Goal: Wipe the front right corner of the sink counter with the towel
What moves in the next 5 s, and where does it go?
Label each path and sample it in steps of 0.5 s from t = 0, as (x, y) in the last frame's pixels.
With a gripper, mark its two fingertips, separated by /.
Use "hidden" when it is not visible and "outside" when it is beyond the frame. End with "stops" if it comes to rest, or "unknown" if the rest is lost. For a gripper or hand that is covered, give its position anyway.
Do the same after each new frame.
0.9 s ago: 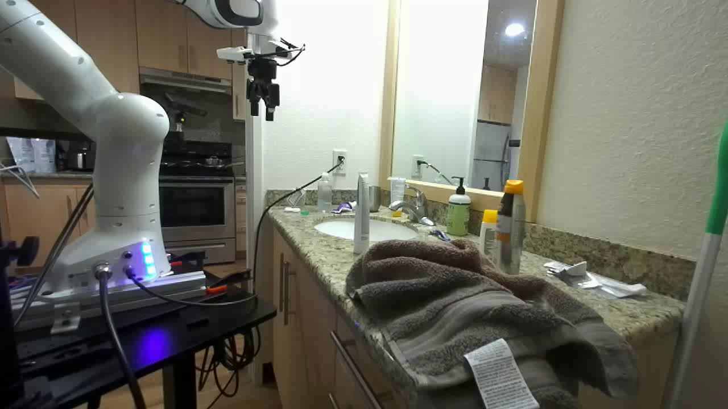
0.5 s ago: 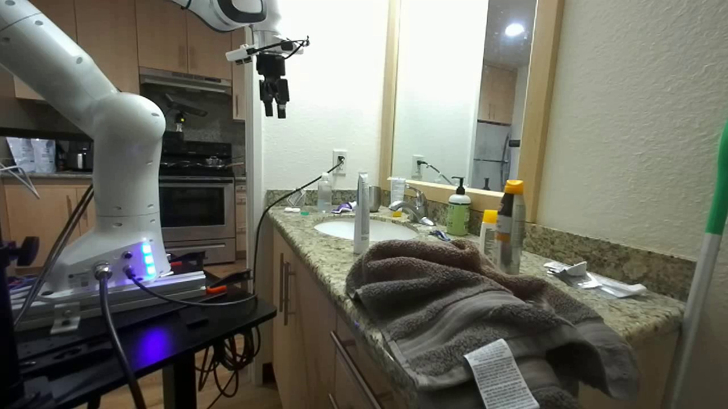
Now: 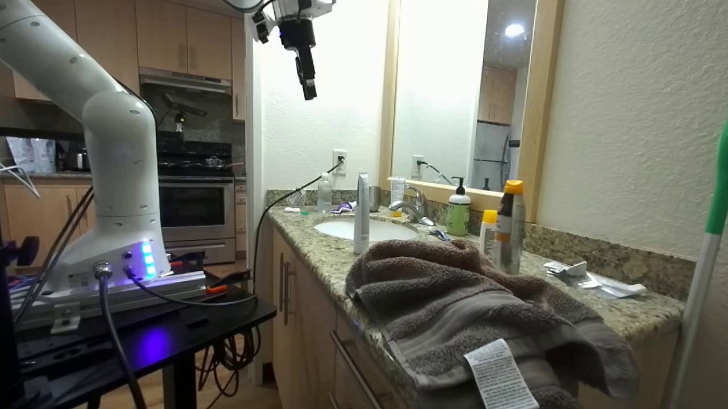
gripper: (314, 97)/(310, 100) (315, 80)/(320, 83) (326, 90)/(335, 95) (340, 107)/(362, 116) (341, 139)/(372, 141) (358, 162)/(387, 164) (376, 215)/(408, 215) (378, 221)/(412, 223) (384, 245)/(418, 242) (383, 253)/(419, 252) (379, 284)/(408, 283)

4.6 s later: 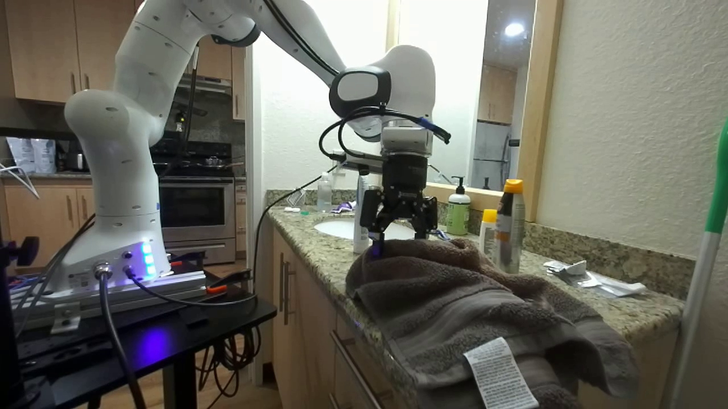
gray-brown towel: (487, 323) (478, 312) (470, 301) (465, 295) (476, 312) (474, 317) (463, 309) (459, 308) (469, 324) (477, 325) (452, 303)
gripper: (381, 257)/(418, 255) (383, 285)/(409, 283) (412, 255)/(417, 254) (409, 234)/(413, 233) (398, 267)/(403, 266) (397, 273)/(402, 273) (380, 238)/(385, 238) (378, 233)/(383, 232) (387, 270)/(393, 269) (395, 274)/(401, 273) (388, 248)/(393, 248)

